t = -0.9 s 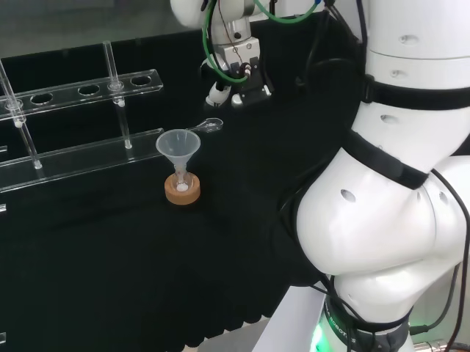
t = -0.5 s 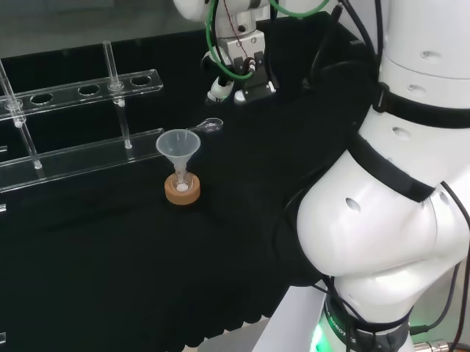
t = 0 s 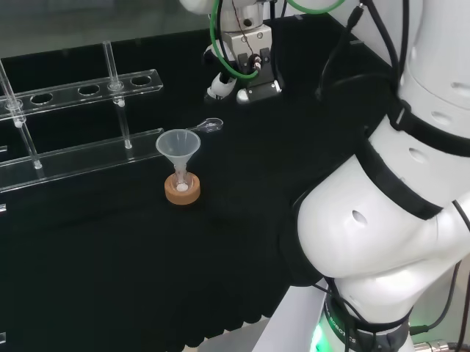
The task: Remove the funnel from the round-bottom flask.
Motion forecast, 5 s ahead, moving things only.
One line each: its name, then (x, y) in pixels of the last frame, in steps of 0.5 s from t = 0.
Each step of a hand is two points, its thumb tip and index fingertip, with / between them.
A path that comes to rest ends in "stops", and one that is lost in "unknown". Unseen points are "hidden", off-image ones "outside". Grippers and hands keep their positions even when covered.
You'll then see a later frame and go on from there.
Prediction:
white robot hand: (209, 101)/(208, 72) (196, 109)/(198, 76) (175, 126)/(181, 91) (162, 138)/(170, 103) (161, 151)/(167, 117) (168, 161)/(166, 125) (165, 162)/(166, 129) (160, 168)/(163, 136) (160, 172)/(162, 140) (164, 175)/(166, 145) (168, 174)/(173, 151)

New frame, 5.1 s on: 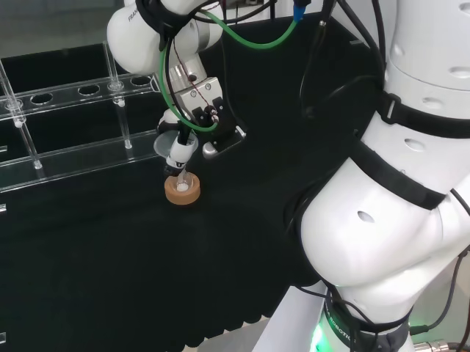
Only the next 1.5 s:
translucent plastic funnel: (176, 150) (175, 145) (175, 144) (175, 132)
white robot hand: (169, 174)/(175, 153) (167, 168)/(175, 150) (167, 166)/(175, 148) (167, 154)/(175, 137)

